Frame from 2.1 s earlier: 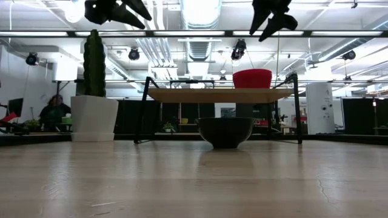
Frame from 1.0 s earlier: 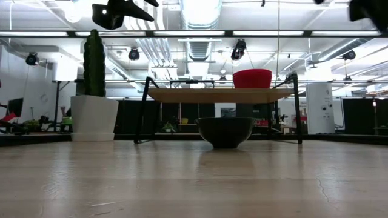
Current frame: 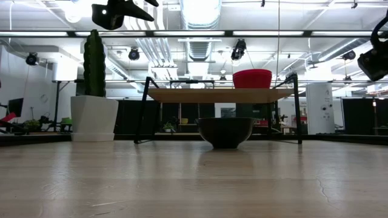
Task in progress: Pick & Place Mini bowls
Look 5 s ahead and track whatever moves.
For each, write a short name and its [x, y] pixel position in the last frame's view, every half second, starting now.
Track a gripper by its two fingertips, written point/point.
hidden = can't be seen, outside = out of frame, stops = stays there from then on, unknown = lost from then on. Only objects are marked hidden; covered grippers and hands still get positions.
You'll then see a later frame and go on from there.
black patterned mini bowl: hidden hidden hidden [310, 64] [267, 55] [224, 46] [189, 33] [180, 26] [176, 22] [176, 24] [173, 36]
robot's left gripper: [150, 17]/[154, 5] [150, 17]/[154, 5] [148, 20]/[152, 8] [142, 34]/[146, 25] [135, 58]/[140, 49] [141, 53]/[146, 43] [151, 27]/[156, 18] [152, 13]/[158, 5] [153, 16]/[158, 9] [156, 17]/[156, 16] [155, 31]/[155, 31]
robot's right gripper: outside outside outside [299, 72]/[300, 72] [251, 42]/[251, 42] [233, 40]/[233, 40] [210, 34]/[210, 34] [198, 27]/[198, 27] [196, 21]/[196, 21] [193, 17]/[194, 18] [193, 21]/[204, 24]

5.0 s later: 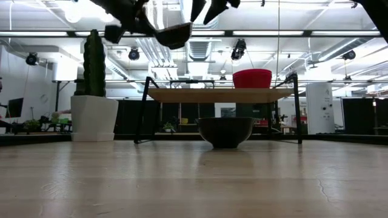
black patterned mini bowl: [173, 36] [183, 66] [185, 71] [187, 75] [189, 80] stops
black patterned mini bowl: [226, 133] [226, 133] [226, 133] [226, 133] [226, 133] [226, 133] [226, 133] [220, 129] [213, 125] [203, 61] [201, 26]
robot's left gripper: [155, 31]/[155, 31] [166, 64]/[166, 64] [171, 75]/[171, 75] [168, 73]/[173, 70] [160, 44]/[166, 38] [153, 21]/[157, 14] [152, 21]/[157, 14] [152, 21]/[157, 14] [153, 21]/[157, 13] [159, 13]/[163, 4] [168, 7]/outside
robot's right gripper: [193, 21]/[204, 24] [210, 7]/[222, 8] [215, 14]/[224, 14] [217, 31]/[226, 29] [223, 41]/[237, 49] [253, 82]/[268, 85] [245, 114]/[263, 116] [248, 130]/[261, 131] [237, 121]/[238, 121] [215, 56]/[216, 56] [218, 22]/[218, 22]

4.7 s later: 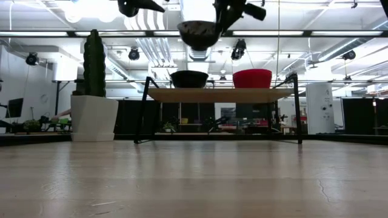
black patterned mini bowl: [199, 35] [202, 19] [201, 22] [199, 22] [194, 26] [187, 42] [187, 63] [189, 73] stops
robot's left gripper: [162, 7]/outside [170, 10]/[175, 1] [179, 16]/[184, 8] [180, 19]/[181, 17] [176, 25]/[176, 24] [166, 38]/[166, 38] [173, 61]/[173, 61] [171, 71]/[171, 70] [167, 72]/[172, 70] [151, 49]/[155, 45] [119, 25]/[122, 19]
robot's right gripper: [217, 37]/[218, 37] [219, 21]/[219, 21] [217, 22]/[218, 22] [215, 22]/[216, 22] [209, 19]/[213, 20] [207, 19]/[223, 21] [213, 22]/[229, 23] [214, 23]/[230, 23] [214, 23]/[229, 23] [214, 26]/[228, 26] [213, 30]/[227, 30]

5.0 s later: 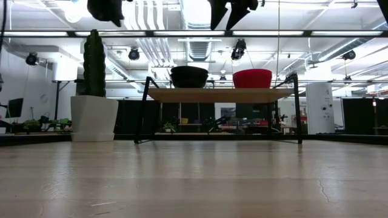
black mini bowl: hidden hidden hidden hidden hidden hidden hidden [16, 112] [87, 72] [152, 36] [181, 37]
robot's left gripper: [119, 25]/[122, 19] [53, 24]/[50, 15] outside outside outside outside outside outside [66, 70]/[66, 70] [132, 39]/[132, 39] [164, 37]/[164, 37]
robot's right gripper: [213, 30]/[227, 30] [210, 27]/[224, 30] [208, 26]/[221, 30] [208, 26]/[221, 30] [208, 25]/[221, 30] [208, 25]/[222, 30] [209, 26]/[222, 30] [210, 26]/[221, 29] [214, 28]/[224, 30] [213, 16]/[224, 20] [215, 11]/[227, 16]

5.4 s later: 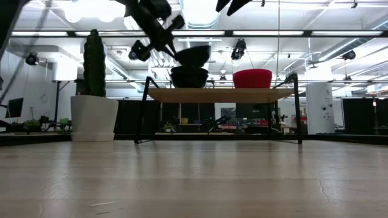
black mini bowl: [193, 57] [189, 68] [189, 73] stops
robot's left gripper: [174, 55]/[174, 55] [170, 65]/[170, 65] [169, 69]/[170, 68] [166, 59]/[173, 53] [168, 35]/[170, 33] [167, 10]/[167, 10] [132, 3]/[132, 3] [112, 28]/[112, 28] [107, 31]/[107, 31] [105, 45]/[105, 45] [105, 49]/[105, 49]
robot's right gripper: [218, 12]/[227, 15] [222, 12]/[231, 15] [222, 13]/[230, 16] [228, 21]/[236, 24] [238, 50]/[245, 51] [220, 48]/[221, 49] [253, 43]/[253, 43] [270, 39]/[270, 40] [287, 47]/[287, 47] [299, 48]/[299, 49] [295, 70]/[295, 70]

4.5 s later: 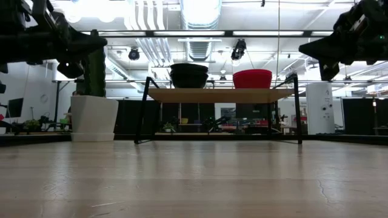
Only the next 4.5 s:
robot's right gripper: [299, 48]/[299, 49] [295, 70]/[295, 70] stops

